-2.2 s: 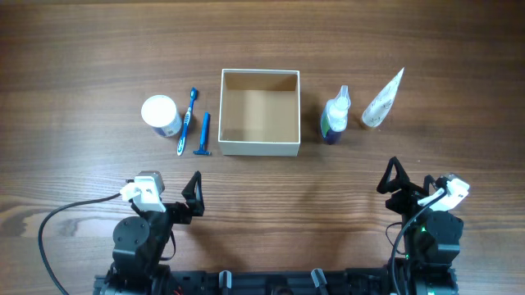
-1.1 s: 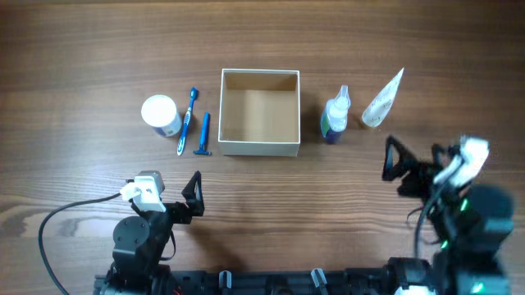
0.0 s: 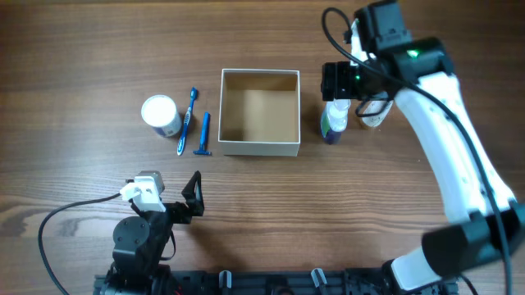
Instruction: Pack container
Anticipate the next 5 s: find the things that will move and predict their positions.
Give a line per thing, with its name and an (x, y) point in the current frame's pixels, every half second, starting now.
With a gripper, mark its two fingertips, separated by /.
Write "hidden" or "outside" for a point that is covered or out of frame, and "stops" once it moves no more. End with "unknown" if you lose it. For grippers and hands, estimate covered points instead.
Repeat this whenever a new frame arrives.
white cardboard box: (260, 112) (260, 112) (260, 112) (260, 112) (260, 112) (262, 106) (262, 101) stops
pump bottle with blue liquid: (335, 117) (335, 117) (335, 106) (336, 88) (272, 96) (282, 79) stops
white tube: (382, 102) (382, 102) (382, 102) (382, 102) (382, 102) (382, 102) (382, 102) (371, 97) (355, 91) (340, 85) (297, 98)
robot's right gripper: (323, 89)/(363, 89) (320, 108)/(351, 110) (330, 115)/(345, 116) (332, 90)/(351, 89) (267, 97)/(284, 95) (276, 77)/(298, 77) (276, 81)/(307, 80) (387, 63)/(420, 75) (391, 89)/(392, 89) (349, 81)/(350, 81) (305, 85)/(307, 85)

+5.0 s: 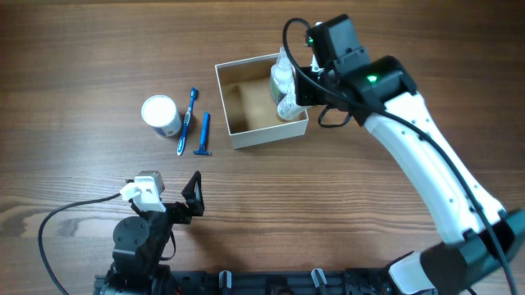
white cardboard box: (262, 101) (266, 105) (270, 110) (269, 110) (267, 110) stops
white tube: (297, 98) (299, 105) (301, 112) (299, 114) (296, 114) (294, 114) (292, 114) stops
robot's left gripper: (157, 173)/(197, 173) (157, 173)/(197, 173) (157, 173)/(197, 173) (157, 173)/(197, 173) (157, 173)/(197, 173) (157, 173)/(197, 173) (157, 173)/(197, 173) (157, 173)/(197, 173) (152, 171)/(192, 169) (112, 146)/(161, 135) (127, 96)/(172, 86)
robot's right gripper: (305, 85)/(307, 85) (310, 104)/(311, 104) (304, 88)/(328, 87) (347, 92)/(347, 92) (316, 118)/(316, 118) (311, 122)/(311, 122) (307, 127)/(307, 127) (320, 115)/(342, 121) (428, 74)/(466, 98) (426, 73)/(464, 98) (408, 77)/(441, 102)

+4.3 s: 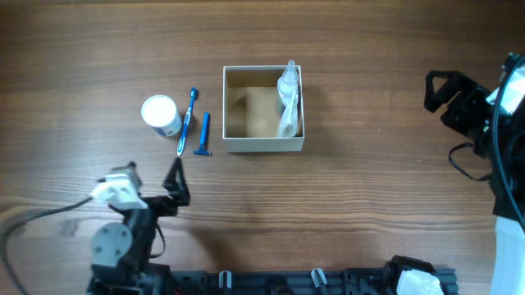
white round jar: (162, 116) (162, 116) (162, 116) (162, 116) (162, 116) (162, 116) (162, 116) (189, 111) (222, 106) (256, 100) (262, 99)
robot's left gripper: (135, 163)/(179, 159) (114, 94)/(162, 81) (119, 106)/(162, 95) (126, 121)/(165, 109) (134, 112)/(172, 102) (146, 115)/(179, 108) (145, 118)/(172, 113) (226, 72)/(258, 81) (248, 78)/(277, 87) (233, 76)/(274, 86) (171, 113)/(202, 110)
robot's right gripper: (431, 75)/(469, 99) (416, 73)/(451, 98) (400, 83)/(432, 108) stops

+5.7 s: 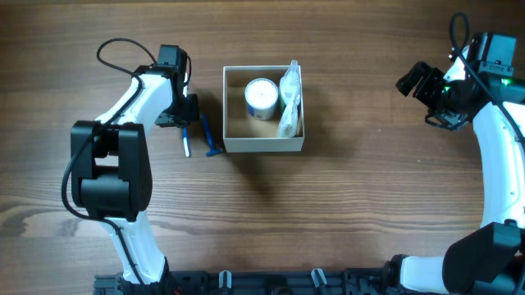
blue and white toothbrush: (184, 123) hidden (243, 105) stops
blue razor: (209, 136) (209, 136) (209, 136) (209, 136) (204, 130) (199, 122) (233, 102) (232, 118) stops
robot's left gripper: (183, 120)/(184, 120) (204, 89)/(205, 89) (233, 94)/(242, 94) (185, 95)/(211, 93) (200, 129)/(212, 127) (196, 120)/(198, 120) (232, 88)/(239, 88) (207, 78)/(254, 82) (165, 90)/(219, 93) (138, 138)/(184, 134) (149, 170)/(190, 168)

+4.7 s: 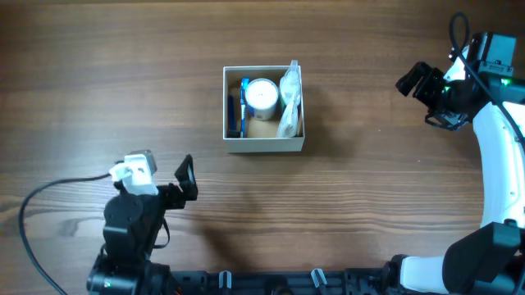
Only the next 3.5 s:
robot's left gripper: (145, 160)/(188, 157) (148, 170)/(189, 168) stops
robot's right gripper: (399, 84)/(431, 108) (399, 84)/(431, 108) (399, 84)/(431, 108) (395, 76)/(432, 97) (394, 140)/(442, 143) (381, 164)/(425, 166) stops

